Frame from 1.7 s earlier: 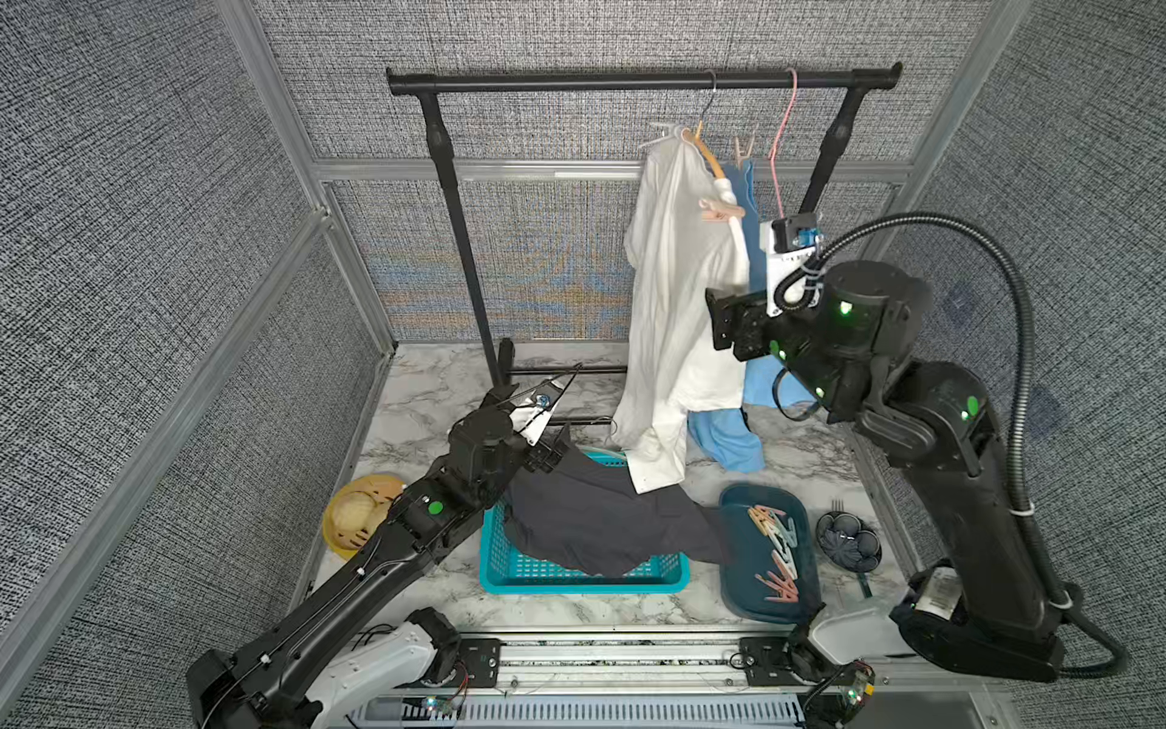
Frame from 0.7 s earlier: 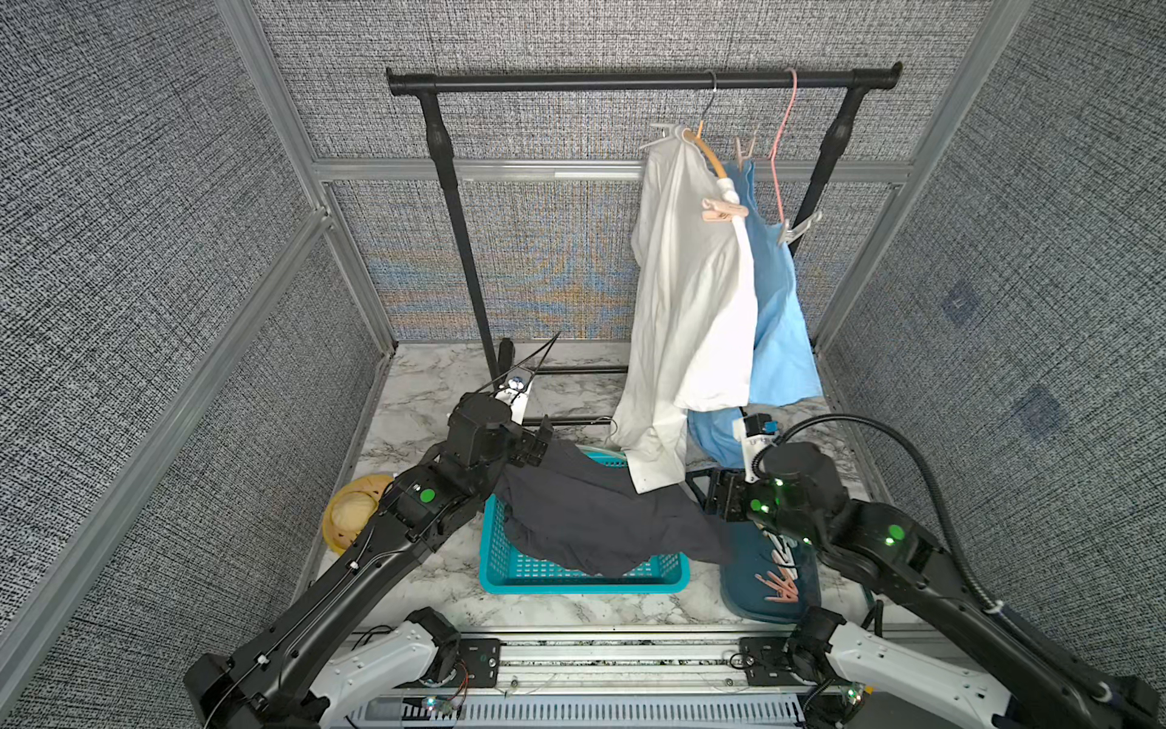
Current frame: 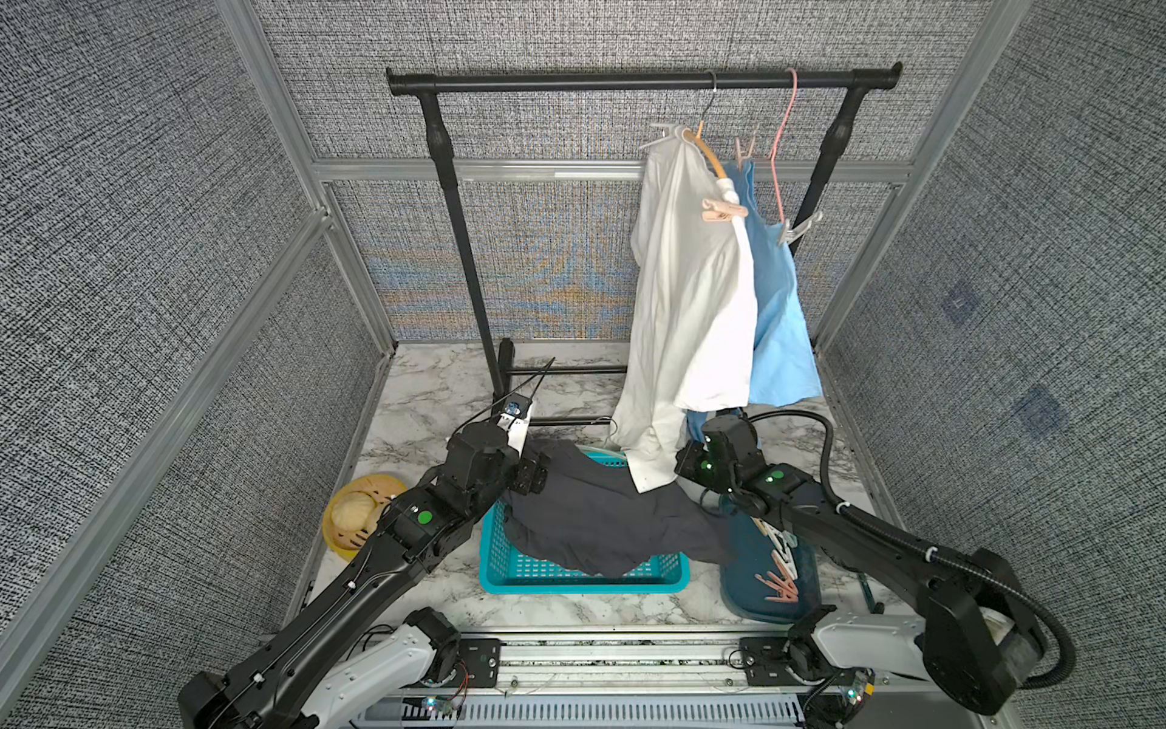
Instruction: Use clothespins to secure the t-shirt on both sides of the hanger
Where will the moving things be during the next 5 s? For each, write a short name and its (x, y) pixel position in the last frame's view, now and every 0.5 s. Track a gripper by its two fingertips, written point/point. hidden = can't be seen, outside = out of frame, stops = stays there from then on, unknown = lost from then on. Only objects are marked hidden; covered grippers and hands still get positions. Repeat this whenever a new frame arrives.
white clothespin: (772, 532) (772, 532) (772, 532) hidden hidden hidden hidden hidden (758, 523) (749, 495) (692, 496)
robot's left gripper: (507, 428)/(550, 446) (504, 431)/(546, 448) (511, 431)/(552, 453) (522, 451)/(559, 475) (526, 459)/(562, 483) (526, 463)/(560, 488) (526, 462)/(561, 488) (526, 462)/(561, 488) (526, 462)/(561, 488) (530, 453)/(560, 478) (573, 472)/(589, 503)
robot's right gripper: (677, 454)/(681, 455) (702, 420)/(705, 421) (738, 468)/(767, 477) (758, 529)/(783, 542) (757, 537)/(775, 547) (761, 528)/(784, 538) (748, 525)/(768, 535) (753, 538)/(763, 543) (758, 540)/(758, 540) (759, 501)/(760, 502) (690, 509)/(691, 509)

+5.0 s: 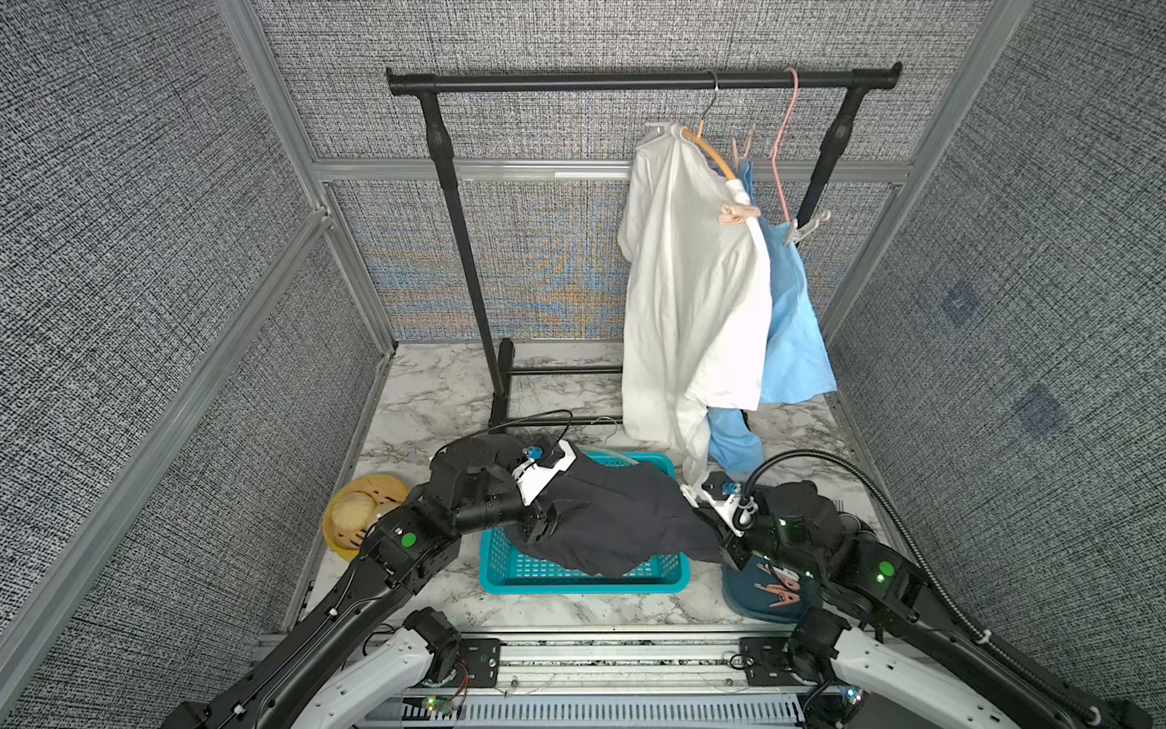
white clothespin: (694, 498) (659, 481) (630, 470) (620, 463) (596, 435) (578, 414) (581, 416) (587, 408) (627, 404) (673, 408) (720, 447)
robot's left gripper: (571, 473)/(588, 504) (602, 466)/(615, 495) (614, 464)/(625, 489) (616, 470)/(619, 476) (563, 444)/(568, 450) (571, 416)/(577, 422) (578, 412)/(584, 419) (577, 412)/(582, 419) (552, 428)/(579, 459) (550, 434)/(577, 450) (575, 424)/(600, 431)
robot's right gripper: (694, 509)/(695, 508) (651, 480)/(651, 479) (638, 475)/(638, 475) (631, 470)/(631, 469) (631, 458)/(661, 413) (600, 413)/(622, 401) (573, 399)/(592, 399) (578, 395)/(583, 395) (611, 383)/(614, 382) (659, 398)/(662, 396) (715, 440)/(719, 438)

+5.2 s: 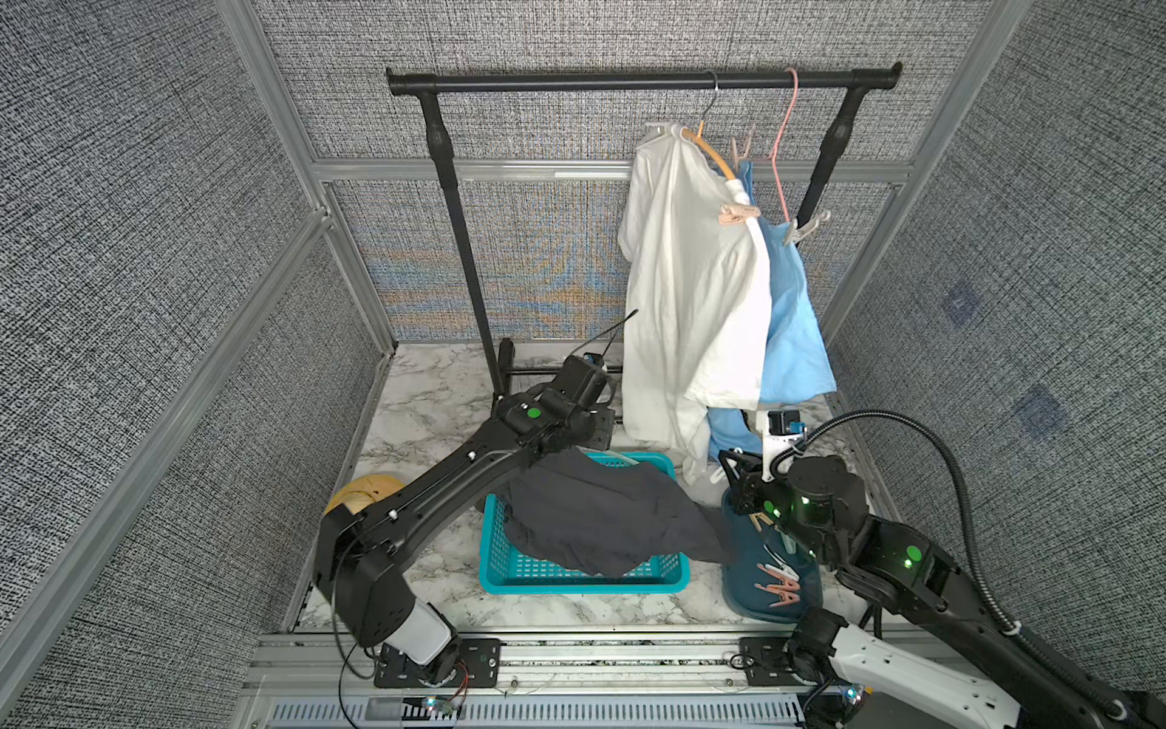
mint green hanger: (605, 459) (605, 459) (605, 459) (609, 452) (616, 441) (612, 432) (609, 436) (604, 441) stops
white clothespin: (734, 463) (716, 474) (709, 477) (701, 477) (707, 454) (701, 448) (694, 461) (690, 466) (686, 471) (689, 470) (685, 459)
robot's left gripper: (586, 421)/(611, 426) (603, 436)/(625, 439) (608, 431)/(627, 434) (623, 421)/(625, 422) (637, 402)/(638, 403) (635, 394)/(636, 395) (630, 396)/(632, 397) (626, 400)/(628, 401) (627, 403)/(629, 404) (624, 402)/(625, 403) (615, 401)/(616, 402)
robot's right gripper: (721, 453)/(725, 452) (710, 461)/(714, 460) (707, 463)/(710, 462) (696, 464)/(700, 463) (702, 441)/(705, 439) (694, 435)/(697, 432) (684, 451)/(687, 448) (676, 464)/(678, 460) (670, 471)/(672, 467) (676, 474)/(684, 461) (676, 485)/(700, 447)

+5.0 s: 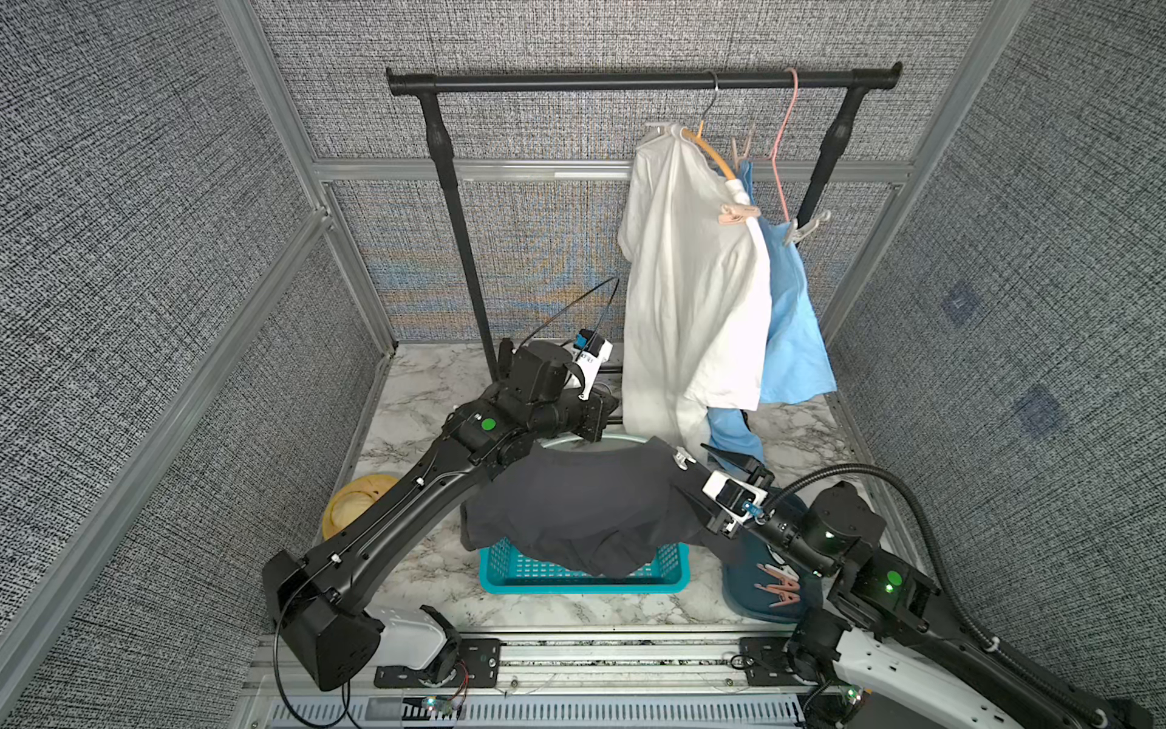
mint green hanger: (596, 441) (588, 448) (584, 455) (582, 460) (581, 461) (581, 461) (581, 461) (581, 461) (581, 461) (581, 461) hidden
white clothespin: (685, 459) (670, 465) (663, 461) stops
pale orange clothespin: hidden hidden (754, 516) (754, 516) hidden hidden hidden (747, 493) (726, 474) (666, 484) (646, 465)
robot's left gripper: (615, 401)/(616, 402) (609, 412)/(611, 412) (596, 420)/(605, 422) (571, 410)/(590, 416) (528, 428)/(554, 440) (523, 439)/(549, 450) (520, 439)/(547, 450) (514, 430)/(541, 441) (560, 442)/(580, 459) (618, 463)/(633, 486) (631, 470)/(641, 486)
robot's right gripper: (676, 485)/(700, 447) (736, 474)/(763, 467) (760, 528)/(786, 537) (750, 520)/(768, 528) (745, 519)/(764, 526) (743, 519)/(750, 522) (737, 518)/(737, 518) (752, 497)/(753, 497) (720, 490)/(721, 489) (665, 494)/(665, 493) (643, 479)/(643, 479)

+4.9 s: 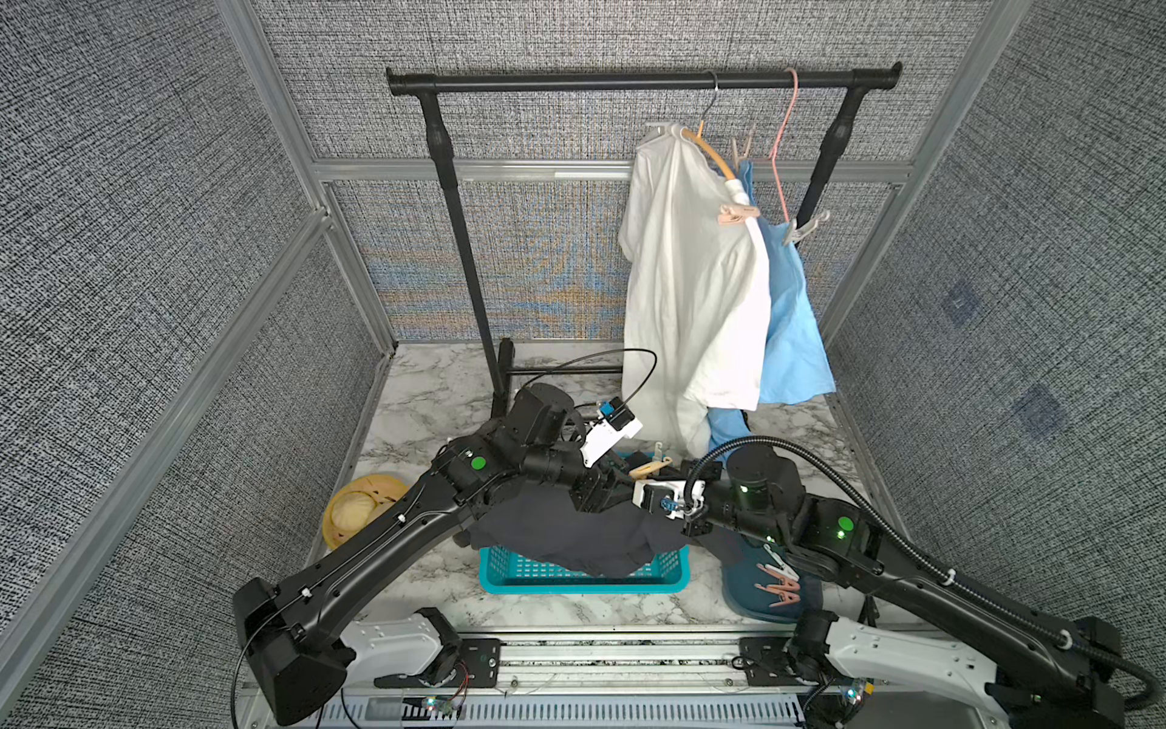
pale orange clothespin: (649, 468) (633, 450) (606, 413) (594, 394) (596, 397) (599, 405) (632, 410) (623, 439) (615, 454) (610, 457) (592, 471)
robot's left gripper: (628, 469)/(642, 492) (632, 468)/(635, 473) (581, 422)/(587, 427) (587, 400)/(593, 406) (588, 402)/(594, 408) (584, 404)/(598, 419) (521, 418)/(547, 440) (494, 461)/(512, 480) (498, 474)/(513, 491) (513, 481)/(517, 485) (519, 469)/(522, 472)
robot's right gripper: (645, 480)/(645, 479) (642, 473)/(642, 473) (635, 442)/(667, 423) (587, 391)/(606, 397) (583, 380)/(596, 387) (591, 380)/(595, 382) (623, 385)/(630, 384) (608, 432)/(614, 426) (592, 443)/(596, 436) (585, 457)/(589, 448) (567, 478)/(568, 468)

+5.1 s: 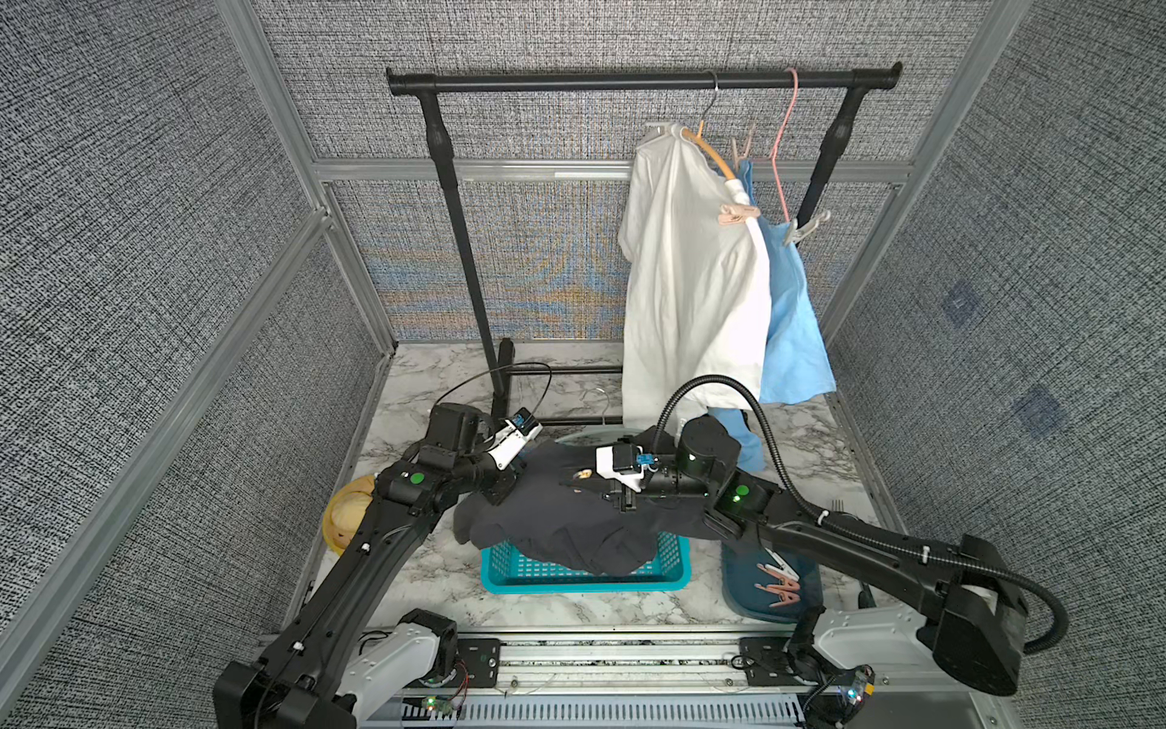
pale orange clothespin: (588, 474) (587, 459) (592, 459) (584, 443) (568, 419) (562, 419) (567, 421) (568, 421) (574, 425) stops
robot's left gripper: (521, 461)/(524, 464) (528, 462)/(530, 465) (540, 443)/(550, 455) (531, 431)/(556, 465) (527, 422)/(556, 460) (555, 424)/(579, 460) (572, 419)/(586, 436) (577, 427)/(582, 434) stops
robot's right gripper: (560, 480)/(560, 470) (558, 464)/(558, 454) (568, 466)/(570, 456) (563, 444)/(565, 435) (547, 405)/(552, 397) (550, 396)/(556, 392) (552, 403)/(563, 398) (549, 405)/(573, 394) (572, 418)/(602, 411) (575, 430)/(604, 423) (563, 422)/(583, 417)

